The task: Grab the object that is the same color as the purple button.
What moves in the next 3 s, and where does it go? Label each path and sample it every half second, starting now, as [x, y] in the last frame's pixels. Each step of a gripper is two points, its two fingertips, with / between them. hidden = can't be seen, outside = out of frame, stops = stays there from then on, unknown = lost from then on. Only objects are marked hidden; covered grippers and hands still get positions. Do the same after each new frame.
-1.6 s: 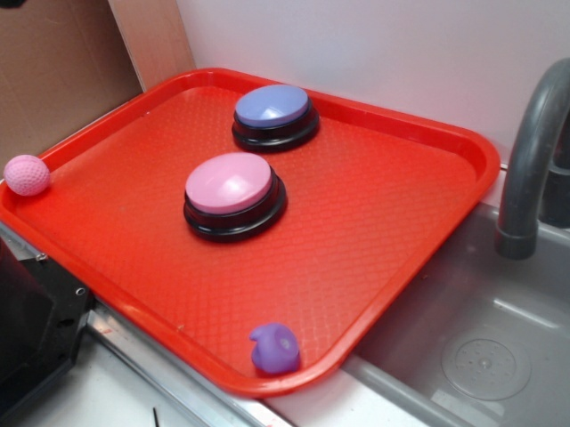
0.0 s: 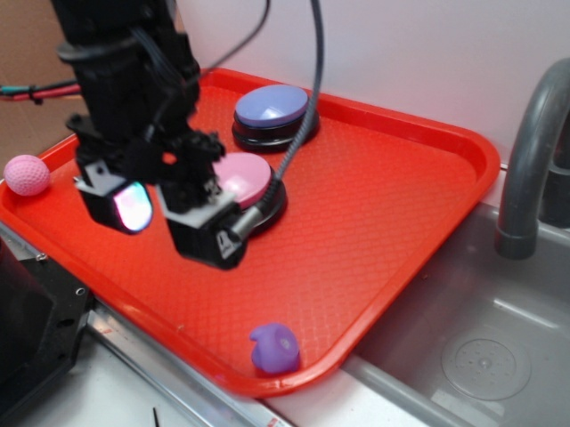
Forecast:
robot's right gripper: [150, 254]/[220, 278] [169, 267]/[234, 289] [206, 320]/[276, 347] [223, 346]/[287, 384] [251, 367]/[306, 408] [261, 375]/[289, 398] [195, 261]/[216, 274]

